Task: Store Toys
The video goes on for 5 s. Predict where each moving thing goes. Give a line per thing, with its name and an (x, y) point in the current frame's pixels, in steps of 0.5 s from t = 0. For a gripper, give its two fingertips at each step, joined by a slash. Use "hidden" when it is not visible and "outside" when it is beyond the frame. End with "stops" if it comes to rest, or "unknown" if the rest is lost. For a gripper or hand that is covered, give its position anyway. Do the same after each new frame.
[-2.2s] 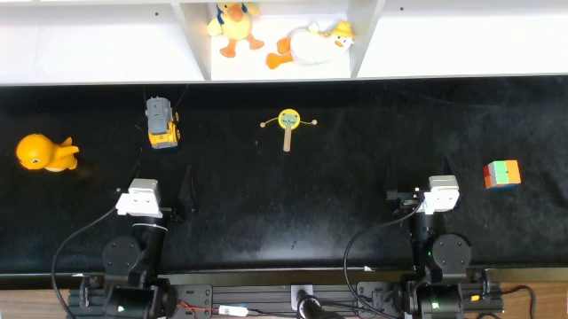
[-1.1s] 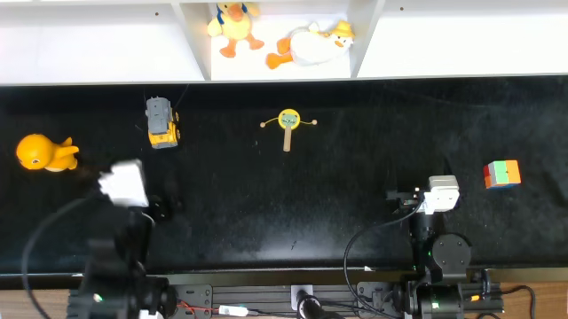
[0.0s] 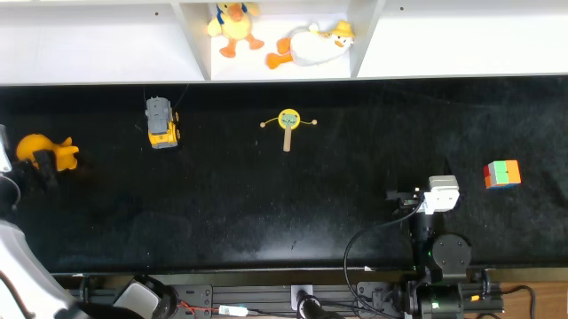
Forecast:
orange Charmander toy: (46, 153) (46, 153) (46, 154) (44, 125) (43, 80) (44, 66) (46, 64) (47, 62) stops
robot's left gripper: (1, 169)/(51, 154) (10, 158)/(59, 150) (26, 154)/(39, 152) (19, 120)/(22, 119) (25, 75)/(29, 74) (35, 74)/(38, 73) (31, 66)/(34, 65) (35, 62)/(38, 61) (35, 56)/(38, 55) (34, 54)/(47, 50) (21, 62)/(67, 47)

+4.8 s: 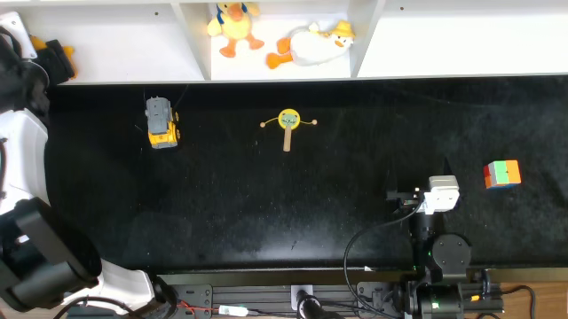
grey and yellow toy truck: (162, 123) (162, 123) (162, 123) (162, 123) (162, 123) (163, 123) (161, 127) (156, 120) (155, 87) (154, 54) (154, 47)
robot's left gripper: (24, 58)/(59, 47) (24, 66)/(69, 50) (27, 89)/(74, 73) (109, 147)/(154, 138) (136, 131)/(178, 127) (151, 128)/(178, 125) (152, 133)/(174, 131) (143, 133)/(168, 131) (137, 74)/(162, 72) (133, 53)/(175, 51) (115, 110)/(162, 106)

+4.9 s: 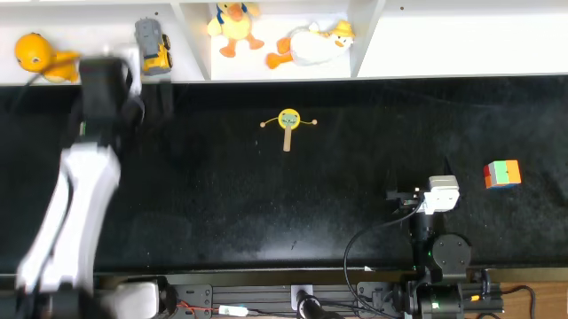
yellow rattle drum: (288, 126) (288, 126) (288, 126) (288, 126) (288, 126) hidden hidden hidden hidden hidden (403, 75)
robot's left gripper: (122, 89)/(168, 86) (124, 158)/(171, 154) (132, 164)/(180, 164) stops
robot's right gripper: (394, 160)/(445, 157) (394, 160)/(445, 157) (394, 160)/(445, 157) (394, 160)/(445, 157) (370, 183)/(415, 177) (297, 145)/(339, 142) (279, 141)/(317, 143) (289, 139)/(305, 140) (304, 148)/(308, 149) (392, 154)/(397, 155) (404, 85)/(408, 85)

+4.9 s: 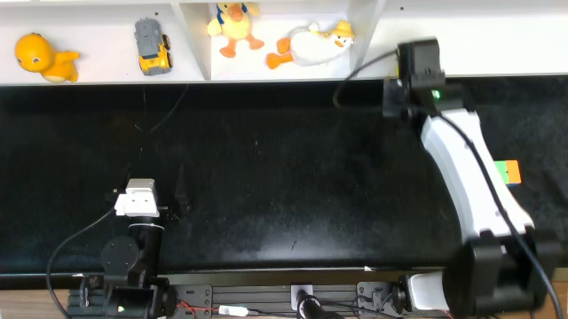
yellow rattle drum: (405, 78) (398, 65) (392, 51) (390, 46) stops
multicoloured puzzle cube: (502, 175) (502, 175) (502, 175) (502, 175) hidden hidden hidden (502, 173) (505, 144) (509, 96) (513, 50)
robot's right gripper: (408, 97)/(412, 97) (387, 62)/(398, 60) (384, 93)/(427, 89) (398, 150)/(447, 148) (399, 152)/(448, 148) (492, 165)/(543, 170) (483, 178)/(527, 182) (494, 176)/(519, 178) (474, 148)/(497, 149) (509, 82)/(534, 86) (506, 48)/(530, 52)

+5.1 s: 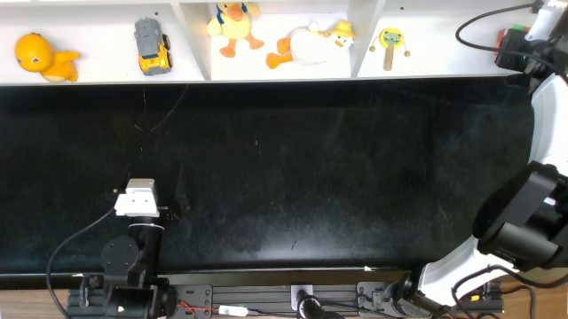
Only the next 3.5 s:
robot's right gripper: (507, 44)/(531, 48) (485, 51)/(530, 59) (454, 121)/(500, 130) (369, 168)/(412, 159) (378, 166)/(424, 158) (395, 160)/(445, 156) stops

